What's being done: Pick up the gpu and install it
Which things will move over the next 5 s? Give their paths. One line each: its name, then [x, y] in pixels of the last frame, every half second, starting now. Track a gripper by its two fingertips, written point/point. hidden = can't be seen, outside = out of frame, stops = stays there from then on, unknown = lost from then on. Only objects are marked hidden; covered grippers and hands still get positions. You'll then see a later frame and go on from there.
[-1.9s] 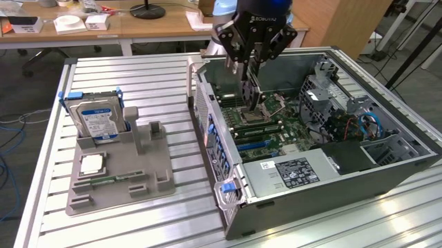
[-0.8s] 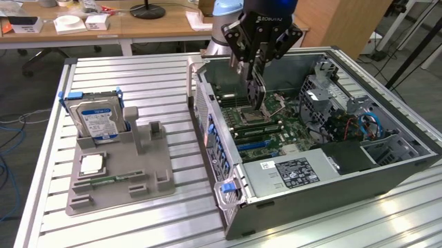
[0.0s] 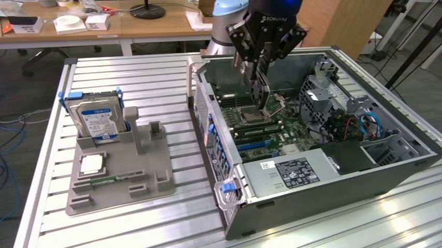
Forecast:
graphics card: [255, 79] [258, 79] [261, 79] [264, 79] [267, 78] [270, 78] [274, 78] [277, 77] [280, 77] [282, 77] [285, 76]
black two-finger gripper: [259, 74]/[263, 74] [262, 74]/[266, 74] [265, 74]/[269, 74] [268, 74]/[272, 74] [271, 74]/[275, 74] [275, 73]/[279, 73] [278, 73]/[282, 73] [281, 73]/[285, 73] [284, 73]/[288, 73] [286, 73]/[290, 73] [289, 73]/[293, 73]

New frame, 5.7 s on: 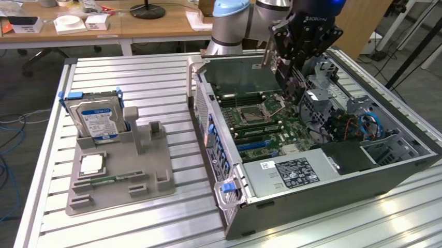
graphics card: [289, 76] [291, 76] [293, 75] [296, 75] [298, 75] [300, 75] stops
black two-finger gripper: [292, 72]/[296, 72] [294, 72]/[298, 72] [296, 72]/[301, 72] [299, 72]/[303, 72] [301, 72]/[305, 72] [303, 71]/[307, 71] stops

